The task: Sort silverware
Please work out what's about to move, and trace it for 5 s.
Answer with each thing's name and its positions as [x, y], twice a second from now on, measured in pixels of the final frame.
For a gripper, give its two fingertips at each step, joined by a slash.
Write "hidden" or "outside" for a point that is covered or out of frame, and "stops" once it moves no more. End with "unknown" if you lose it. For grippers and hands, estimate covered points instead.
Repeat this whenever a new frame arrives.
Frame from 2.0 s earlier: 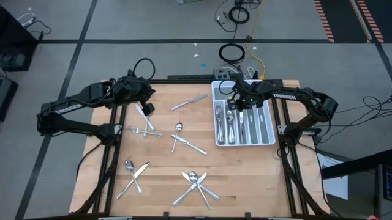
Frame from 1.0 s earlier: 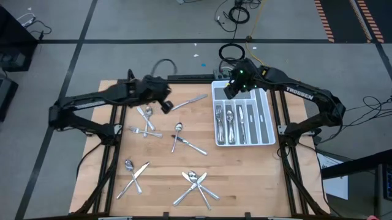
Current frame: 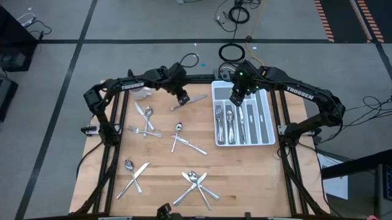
silver table knife: [189, 102] [189, 102] [189, 103] [190, 105] [190, 107] [189, 109] stops
robot's left gripper: [183, 91]/[186, 96] [185, 94]/[188, 99] [183, 100]/[186, 105] [185, 107]/[185, 107] [184, 111]/[184, 111] [178, 112]/[178, 112] [154, 94]/[155, 95] [145, 96]/[146, 97] stops
robot's right gripper: [232, 95]/[237, 89] [235, 96]/[240, 90] [237, 97]/[241, 91] [237, 98]/[241, 91] [237, 98]/[241, 92] [231, 108]/[233, 101] [195, 106]/[195, 99] [191, 109]/[189, 101] [185, 112]/[183, 105] [184, 106]/[184, 100] [194, 99]/[194, 99]

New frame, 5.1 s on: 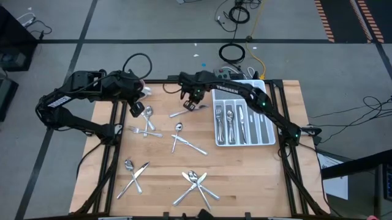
silver table knife: [189, 111] [189, 111] [189, 112] [191, 123] [191, 135] [190, 132] stops
small silver spoon: [176, 136] [176, 136] [176, 136] [176, 139] [175, 144] stops
robot's left gripper: [144, 95]/[144, 95] [143, 95]/[144, 95] [149, 93]/[150, 94] [153, 106]/[154, 107] stops
robot's right gripper: [194, 100]/[194, 100] [194, 104]/[194, 104] [197, 109]/[197, 109] [199, 125]/[199, 125] [199, 134]/[199, 134] [180, 125]/[183, 118] [186, 131]/[190, 124] [191, 135]/[191, 134] [187, 131]/[187, 131] [187, 126]/[187, 126] [189, 130]/[189, 124]

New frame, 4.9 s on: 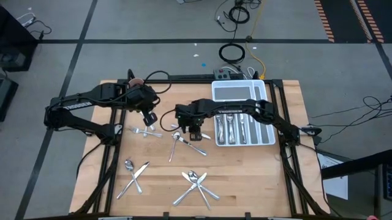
silver table knife: [191, 131] [191, 131] [191, 131] [191, 131] [192, 131] [197, 128] [211, 122] [225, 117] [245, 112] [253, 112] [248, 115]
robot's right gripper: [192, 129]/[191, 125] [186, 130]/[186, 122] [190, 133]/[191, 127] [191, 134]/[191, 134] [188, 130]/[188, 130] [184, 129]/[184, 129] [203, 118]/[203, 118] [207, 113]/[207, 113] [242, 113]/[242, 113] [256, 117]/[256, 117] [248, 122]/[248, 122]

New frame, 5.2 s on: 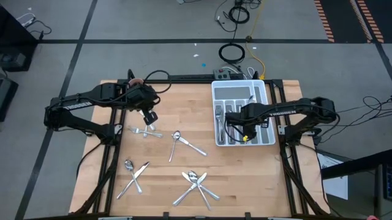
silver table knife: [246, 116] [244, 120] [243, 123] stops
robot's left gripper: [155, 104]/[155, 104] [155, 103]/[155, 104] [155, 103]/[155, 104] [153, 98]/[153, 99] [157, 111]/[157, 112] [156, 128]/[158, 130] [143, 128]/[146, 136] [146, 129]/[148, 136] [151, 129]/[153, 136] [150, 134]/[151, 136] [155, 135]/[155, 135]
robot's right gripper: [247, 121]/[247, 121] [243, 125]/[243, 125] [239, 124]/[239, 124] [241, 112]/[238, 111] [229, 109]/[229, 105] [244, 110]/[245, 107] [260, 106]/[261, 102] stops

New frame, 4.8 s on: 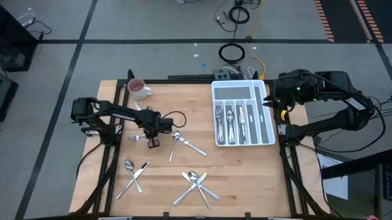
silver fork: [145, 136] [154, 133] hidden hidden hidden [219, 123] [219, 123] [219, 123] [220, 126] stops
robot's left gripper: [152, 134]/[152, 135] [162, 132]/[162, 133] [198, 111]/[198, 112] [218, 111]/[217, 111] [219, 124]/[219, 124] [220, 131]/[219, 131] [222, 132]/[221, 132] [224, 131]/[221, 132] [225, 112]/[222, 115] [170, 97]/[174, 100] [160, 122]/[163, 125]
robot's right gripper: [262, 105]/[263, 101] [262, 105]/[263, 101] [263, 103]/[264, 99] [263, 103]/[263, 99] [262, 103]/[263, 99] [262, 103]/[263, 99] [262, 103]/[263, 99] [262, 103]/[263, 99] [262, 103]/[263, 99] [259, 101]/[260, 97] [218, 134]/[219, 132]

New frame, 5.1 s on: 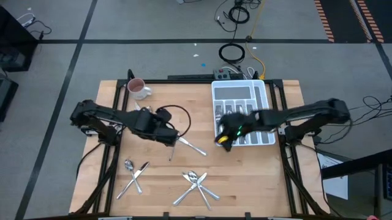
large silver spoon: [199, 188] [199, 188] [199, 189] [199, 189] [199, 189] [199, 189] [199, 190] [203, 188] [210, 185] [217, 183] [217, 183]
silver table knife: [201, 186] [201, 186] [201, 186] [201, 186] [201, 186] [201, 186] [200, 187] [207, 185] [217, 181] [229, 181] [231, 180]
robot's left gripper: [159, 122]/[163, 125] [152, 118]/[156, 122] [152, 116]/[155, 121] [152, 116]/[155, 121] [152, 116]/[155, 120] [153, 115]/[156, 119] [153, 114]/[156, 118] [153, 113]/[156, 118] [153, 112]/[156, 117] stops
robot's right gripper: [214, 140]/[215, 138] [197, 171]/[198, 168] [197, 182]/[199, 179] [196, 185]/[199, 179] [208, 195]/[211, 188] [209, 196]/[211, 189] [214, 191]/[214, 191] [218, 190]/[218, 190] [229, 188]/[229, 188] [241, 189]/[241, 189] [244, 187]/[244, 187]

